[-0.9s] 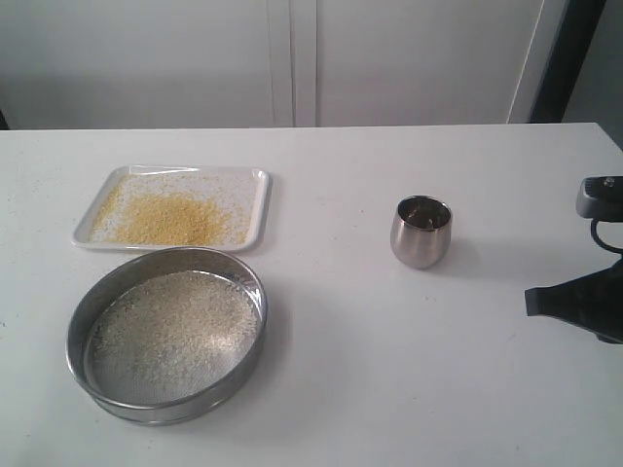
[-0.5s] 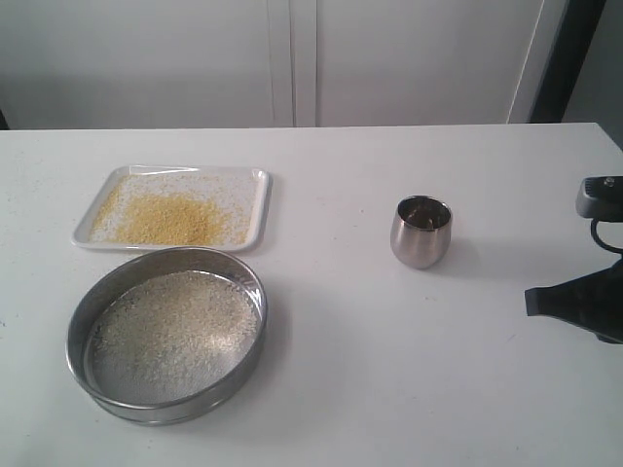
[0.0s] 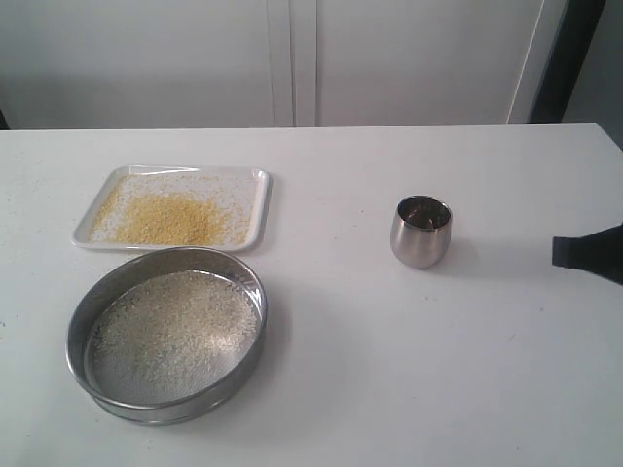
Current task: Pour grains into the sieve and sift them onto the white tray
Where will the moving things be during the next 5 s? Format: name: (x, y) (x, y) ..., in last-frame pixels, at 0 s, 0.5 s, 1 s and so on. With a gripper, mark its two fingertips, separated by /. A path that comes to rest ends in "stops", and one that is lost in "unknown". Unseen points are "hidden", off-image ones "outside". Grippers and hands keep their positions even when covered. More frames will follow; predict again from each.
robot's right gripper: (599, 247)/(599, 247) outside outside outside outside outside outside outside stops

